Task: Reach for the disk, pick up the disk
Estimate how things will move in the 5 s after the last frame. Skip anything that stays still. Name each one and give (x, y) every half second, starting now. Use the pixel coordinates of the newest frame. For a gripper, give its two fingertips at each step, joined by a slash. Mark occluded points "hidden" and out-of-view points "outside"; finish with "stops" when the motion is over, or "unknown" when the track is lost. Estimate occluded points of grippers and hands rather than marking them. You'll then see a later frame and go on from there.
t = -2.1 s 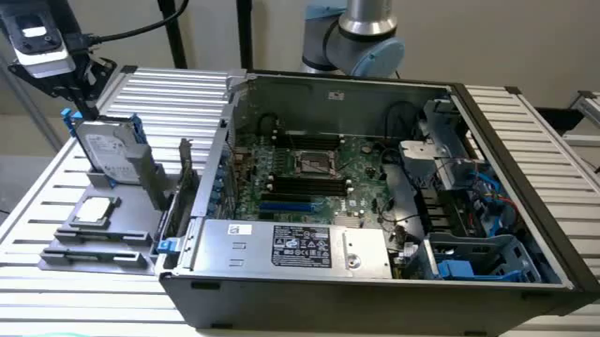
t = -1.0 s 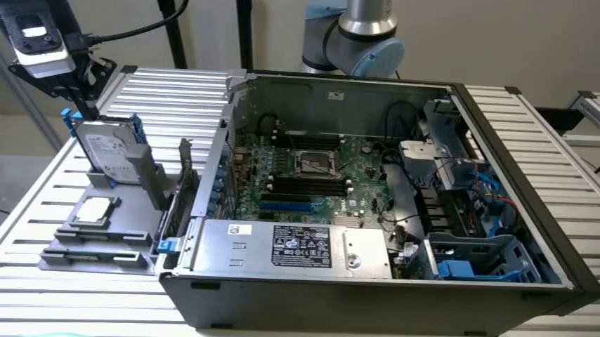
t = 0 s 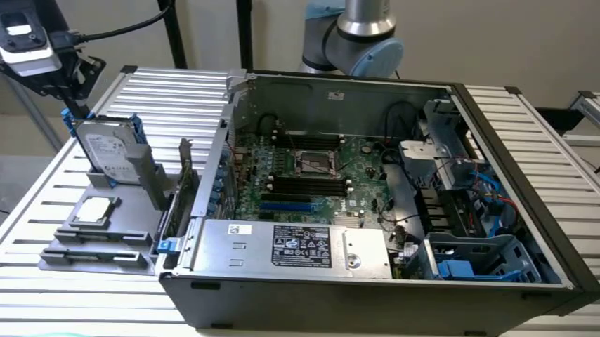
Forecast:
black robot gripper: (80, 118)/(85, 117) (78, 114)/(83, 113) (76, 111)/(81, 108) stops

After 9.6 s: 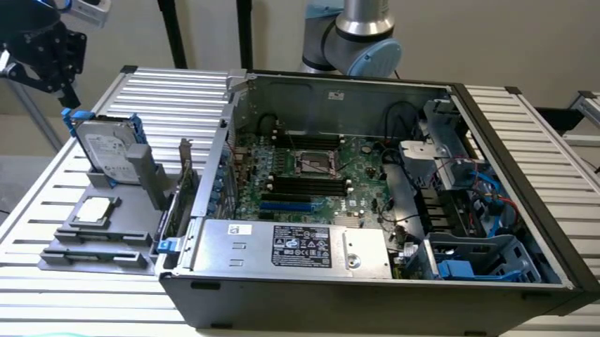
black robot gripper: (72, 108)/(75, 104) (72, 107)/(75, 103) (72, 107)/(75, 103) (72, 107)/(75, 103) (71, 111)/(79, 103) (70, 115)/(82, 102) (69, 118)/(86, 102) (70, 122)/(89, 104) (72, 127)/(91, 107) (75, 131)/(93, 111) (78, 135)/(95, 115)

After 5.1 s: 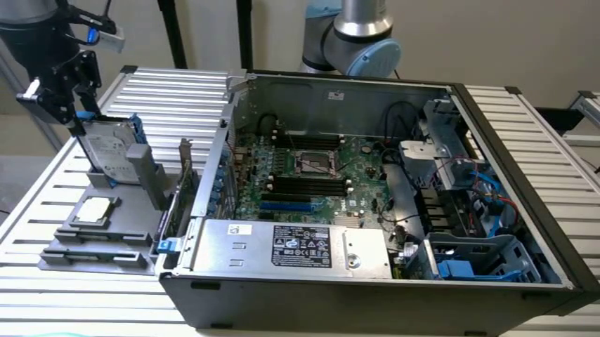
black robot gripper: (79, 136)/(96, 116) (80, 138)/(96, 119) (82, 140)/(96, 122) (83, 141)/(96, 123) (84, 142)/(96, 124) (84, 142)/(97, 124) (84, 142)/(97, 124) (85, 142)/(95, 128) (86, 141)/(94, 131) stops

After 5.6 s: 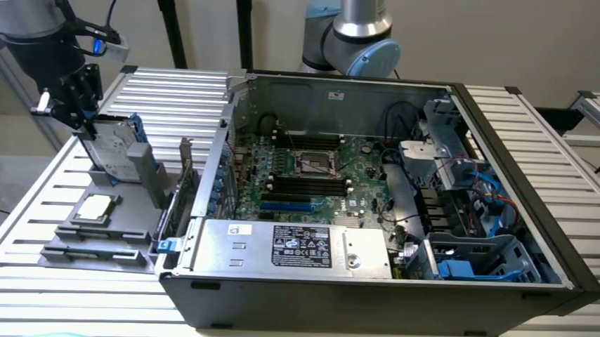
hard disk in blue caddy: (113, 148) (113, 148) (113, 149) (112, 150) (112, 150) (112, 150) (112, 149) (112, 148) (110, 140) (109, 132) (108, 123)
black robot gripper: (88, 139)/(92, 134) (88, 139)/(92, 134) (87, 141)/(91, 135) (86, 142)/(90, 137) (86, 142)/(90, 137) (86, 142)/(90, 137) (86, 142)/(90, 136) (84, 140)/(89, 134) (81, 132)/(85, 125) (77, 123)/(82, 117) (75, 113)/(80, 106)

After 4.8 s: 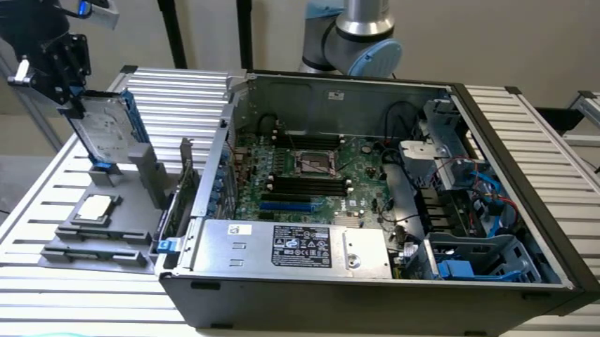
hard disk in blue caddy: (108, 127) (109, 116) (110, 105) (112, 93) (117, 79) (125, 65) (134, 50) (149, 46) (165, 46) (181, 45) (197, 45)
black robot gripper: (75, 118)/(80, 111) (75, 105)/(80, 99) (75, 93)/(80, 86) (76, 79)/(80, 73) (79, 64)/(84, 58) (86, 47)/(91, 41) (96, 28)/(100, 22) (111, 23)/(115, 18) (128, 22)/(132, 16) (145, 20)/(148, 15) (163, 19)/(165, 13)

